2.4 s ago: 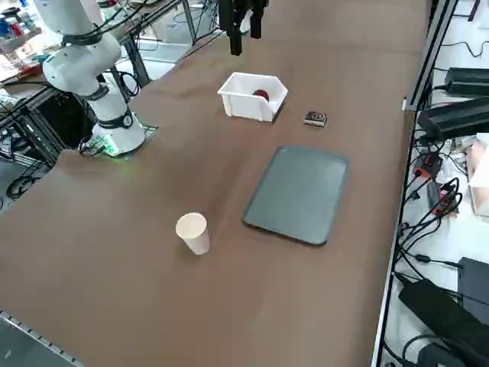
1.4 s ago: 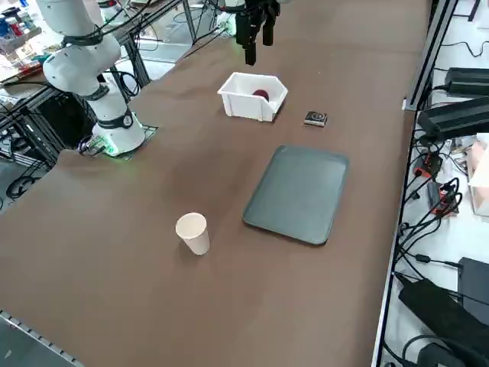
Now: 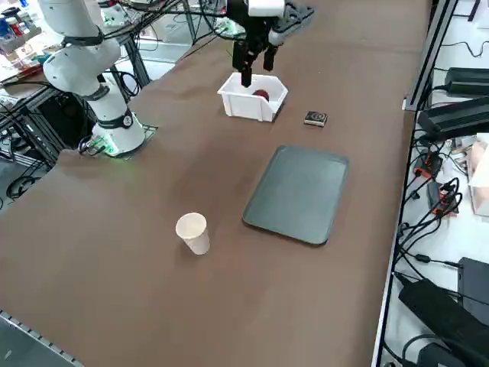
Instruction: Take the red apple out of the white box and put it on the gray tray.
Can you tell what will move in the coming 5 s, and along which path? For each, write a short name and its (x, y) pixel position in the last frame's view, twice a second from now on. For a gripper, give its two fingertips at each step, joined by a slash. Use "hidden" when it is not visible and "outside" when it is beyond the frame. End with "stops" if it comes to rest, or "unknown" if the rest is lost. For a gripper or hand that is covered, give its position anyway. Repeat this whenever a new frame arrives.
gripper: (246, 86)/(268, 71) (248, 101)/(274, 89) (254, 86)/(279, 82) (250, 77)/(275, 77) (258, 70)/(285, 70) (262, 76)/(287, 78) (255, 80)/(277, 83) (249, 92)/(270, 94) (249, 94)/(269, 97) (247, 97)/(268, 100) (249, 99)/(269, 102)

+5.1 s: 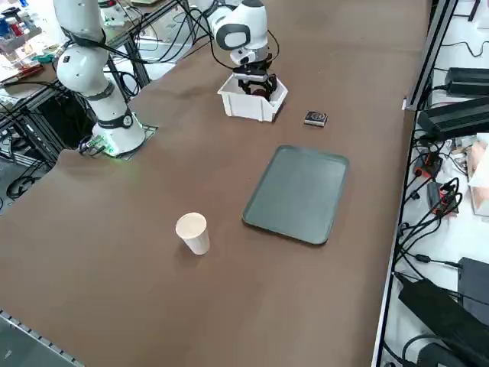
red apple: (261, 98) (261, 91) (262, 84) (268, 83) (277, 86) (286, 101) (291, 150) (291, 169) (289, 179) (288, 186) (289, 185)
gripper: (249, 99)/(269, 102) (252, 99)/(270, 101) (253, 91)/(272, 91) (256, 70)/(278, 69) (264, 73)/(285, 66) (278, 107)/(294, 97) (286, 158)/(299, 144) (283, 181)/(295, 166) (281, 193)/(292, 177) (282, 195)/(294, 176) (296, 180)/(309, 160)

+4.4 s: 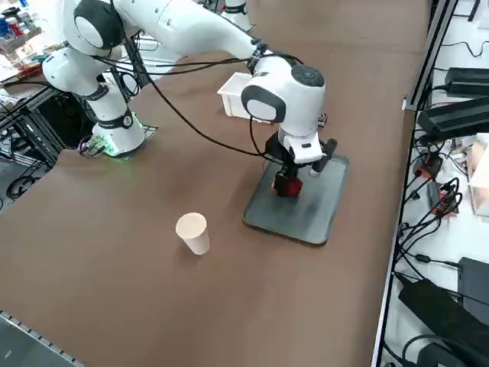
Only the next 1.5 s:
gripper: (281, 195)/(293, 178) (291, 188)/(303, 168) (297, 138)/(311, 118) (264, 85)/(281, 67)

